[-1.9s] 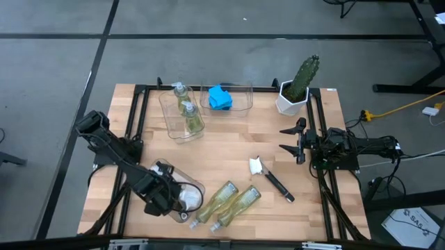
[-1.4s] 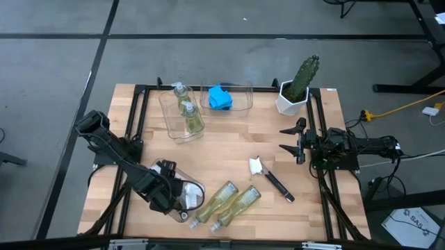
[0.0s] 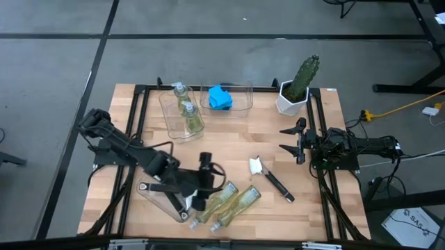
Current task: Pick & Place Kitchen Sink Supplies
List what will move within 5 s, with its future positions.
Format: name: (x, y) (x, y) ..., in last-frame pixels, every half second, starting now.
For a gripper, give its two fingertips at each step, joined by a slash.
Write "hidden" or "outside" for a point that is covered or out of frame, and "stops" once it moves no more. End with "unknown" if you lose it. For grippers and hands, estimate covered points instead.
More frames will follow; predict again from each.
dish brush with black handle: (270, 178) (270, 178) (270, 178) (270, 178) (270, 178) (270, 178) (269, 178) (264, 176) (252, 173) (235, 171) (237, 169)
robot's left gripper: (225, 175)/(223, 188) (245, 164)/(244, 175) (253, 159)/(251, 169) (266, 161)/(262, 170) (266, 160)/(262, 168) (268, 162)/(263, 170) (270, 166)/(265, 174) (264, 166)/(261, 173) (243, 164)/(241, 170) (228, 164)/(227, 170) (232, 161)/(231, 168)

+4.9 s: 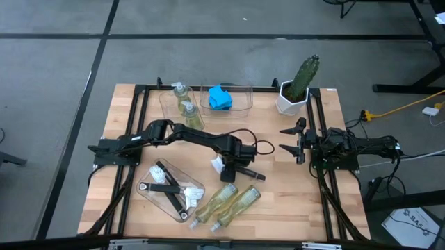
dish brush with black handle: (237, 169) (238, 169) (238, 165) (233, 165) (207, 179) (182, 193) (163, 203) (170, 196) (177, 190) stops
clear plastic bin with brushes: (170, 190) (170, 190) (170, 190) (170, 190) (170, 190) (170, 190) (172, 189) (178, 183) (184, 178) stops
robot's left gripper: (231, 162)/(230, 168) (233, 161)/(232, 168) (233, 162)/(233, 167) (230, 156)/(229, 162) (208, 154)/(207, 161) (170, 180)/(169, 188) (151, 193)/(149, 200) (163, 190)/(160, 195) (176, 174)/(170, 185) (173, 168)/(168, 181) (187, 163)/(187, 178)

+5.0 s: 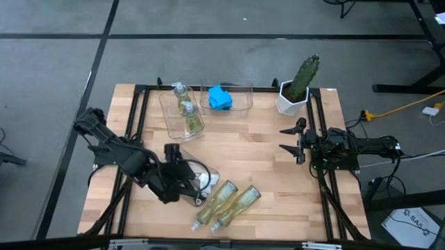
dish brush with black handle: (174, 190) (174, 190) (174, 190) (174, 190) (174, 190) (172, 188) (162, 181) (157, 179) (154, 179) (152, 177) (150, 177)
clear plastic bin with brushes: (186, 176) (186, 176) (186, 176) (186, 176) (186, 176) (184, 175) (175, 170) (171, 168) (168, 168) stops
yellow soap bottle: (216, 203) (216, 203) (216, 203) (216, 203) (215, 204) (211, 205) (194, 204) (195, 204) (197, 191) (200, 173) (202, 172)
robot's left gripper: (187, 163)/(187, 178) (208, 165)/(208, 181) (200, 211)/(200, 226) (193, 222)/(200, 234) (192, 217)/(199, 228) (189, 221)/(193, 228) (170, 214)/(171, 219) (170, 210)/(172, 216) (186, 188)/(188, 192) (196, 169)/(196, 171) (200, 164)/(201, 168)

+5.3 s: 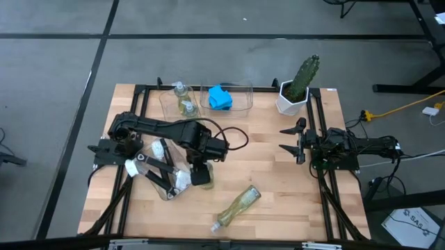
yellow soap bottle: (202, 174) (202, 174) (202, 174) (202, 174) (202, 174) (202, 174) (198, 164) (174, 125) (168, 105) (171, 109) (172, 111)
robot's left gripper: (199, 162)/(201, 171) (196, 153)/(198, 164) (185, 164)/(188, 175) (192, 164)/(196, 175) (200, 162)/(205, 173) (212, 160)/(214, 167) (209, 156)/(211, 161) (173, 108)/(176, 113) (161, 83)/(166, 86) (168, 87)/(172, 89) (165, 89)/(173, 91)

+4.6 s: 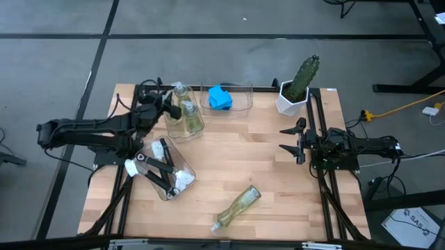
robot's left gripper: (168, 89)/(172, 91) (164, 88)/(174, 91) (163, 90)/(174, 95) (169, 103)/(179, 110) (155, 99)/(167, 105) (184, 133)/(190, 145) (210, 174)/(212, 186) (212, 206)/(214, 215) (218, 218)/(220, 223) (214, 216)/(216, 222) (215, 214)/(220, 226)

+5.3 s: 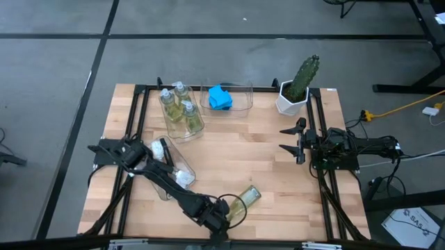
yellow soap bottle: (238, 207) (237, 206) (233, 190) (228, 175) (221, 160) (210, 143) (197, 129) (188, 124) (179, 120) (171, 116) (168, 114)
robot's left gripper: (217, 218)/(222, 229) (214, 218)/(216, 224) (202, 196)/(203, 201) (204, 180)/(206, 185) (208, 159)/(210, 163) (196, 145)/(198, 149) (183, 127)/(184, 128) (177, 122)/(178, 123) (160, 122)/(161, 124) (154, 114)/(155, 115) (155, 113)/(155, 115)

